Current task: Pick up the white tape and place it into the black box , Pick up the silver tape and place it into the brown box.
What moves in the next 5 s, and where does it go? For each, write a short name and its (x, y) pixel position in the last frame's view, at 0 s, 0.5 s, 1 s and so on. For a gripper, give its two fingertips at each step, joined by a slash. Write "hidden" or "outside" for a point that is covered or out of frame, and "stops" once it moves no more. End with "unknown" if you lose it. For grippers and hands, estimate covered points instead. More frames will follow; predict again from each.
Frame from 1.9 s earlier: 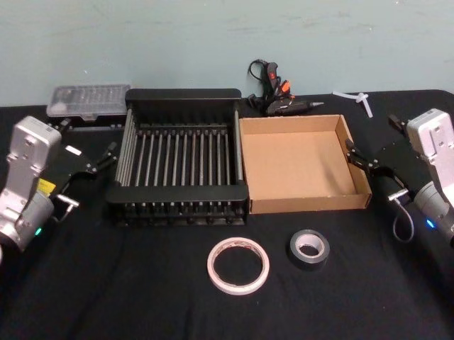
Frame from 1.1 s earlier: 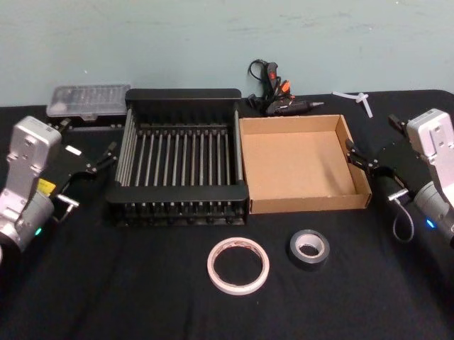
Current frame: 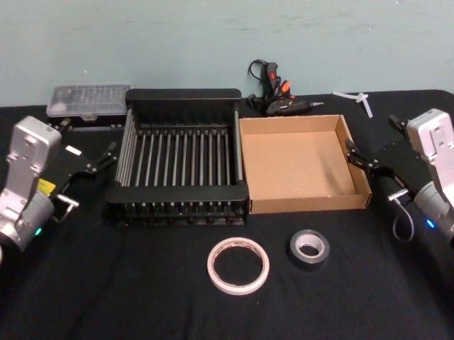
robot's right gripper: (349, 137)/(390, 116) (347, 143)/(387, 123) (337, 159)/(377, 140) (320, 200)/(359, 179) (311, 233)/(347, 212) (310, 236)/(347, 215) (306, 234)/(342, 214) (305, 235)/(340, 215) (304, 235)/(339, 215) (308, 232)/(334, 217) (318, 227)/(327, 222)

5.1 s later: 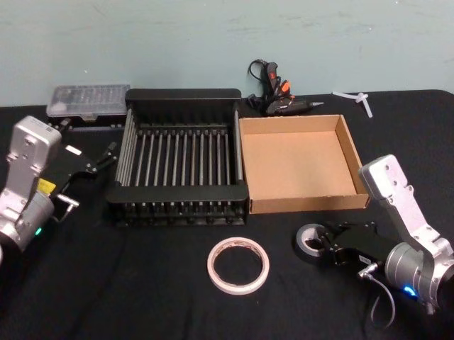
silver tape roll: (315, 243) (314, 241) (315, 214) (322, 173) (320, 144) (315, 137) (309, 146) (304, 154) (305, 156) stops
robot's right gripper: (320, 227)/(326, 223) (319, 225)/(325, 221) (320, 199)/(326, 195) (331, 154)/(337, 150) (333, 118)/(339, 115) (318, 118)/(324, 115) (311, 132)/(317, 129) (309, 135)/(315, 132) (305, 136)/(319, 129) (297, 140)/(326, 126) (296, 137)/(330, 121)

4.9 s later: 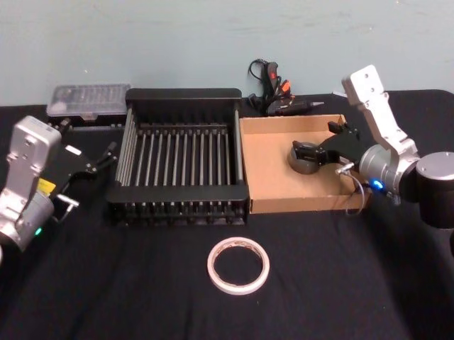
robot's right gripper: (295, 139)/(329, 123) (299, 131)/(334, 114) (295, 165)/(329, 143) (283, 207)/(315, 181) (266, 228)/(297, 201) (248, 240)/(278, 212) (244, 249)/(273, 220) (241, 255)/(270, 225) (240, 258)/(268, 228) stops

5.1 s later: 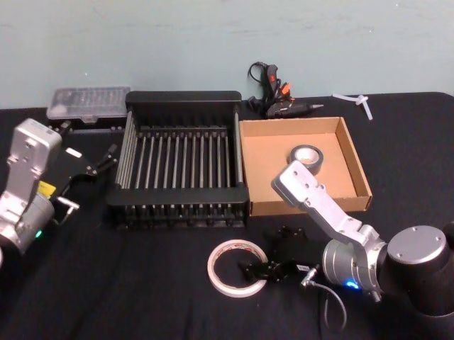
white tape roll: (238, 266) (238, 266) (242, 270) (243, 263) (242, 244) (242, 216) (239, 185) (227, 154) (208, 142) (199, 143) (196, 150)
robot's right gripper: (241, 257)/(266, 230) (247, 250)/(260, 236) (254, 245)/(257, 242) (252, 242)/(256, 239) (254, 220)/(257, 217) (255, 196)/(258, 193) (253, 154)/(257, 151) (242, 126)/(245, 123) (220, 114)/(223, 111) (211, 117)/(215, 114) (209, 126)/(212, 123)

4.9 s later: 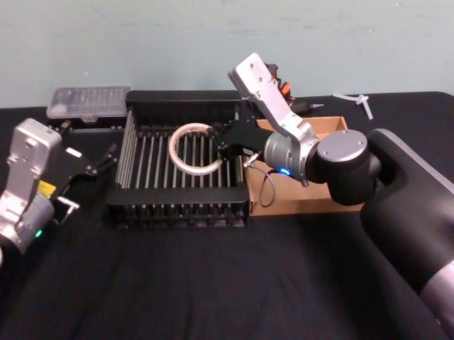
white tape roll: (196, 149) (195, 153) (199, 167) stops
robot's right gripper: (209, 124)/(212, 122) (208, 128)/(211, 125) (204, 130)/(213, 122) (196, 136)/(219, 117) (193, 139)/(224, 114) (208, 121)/(241, 97) (257, 121)/(293, 100) (297, 132)/(336, 114) (307, 144)/(347, 125) stops

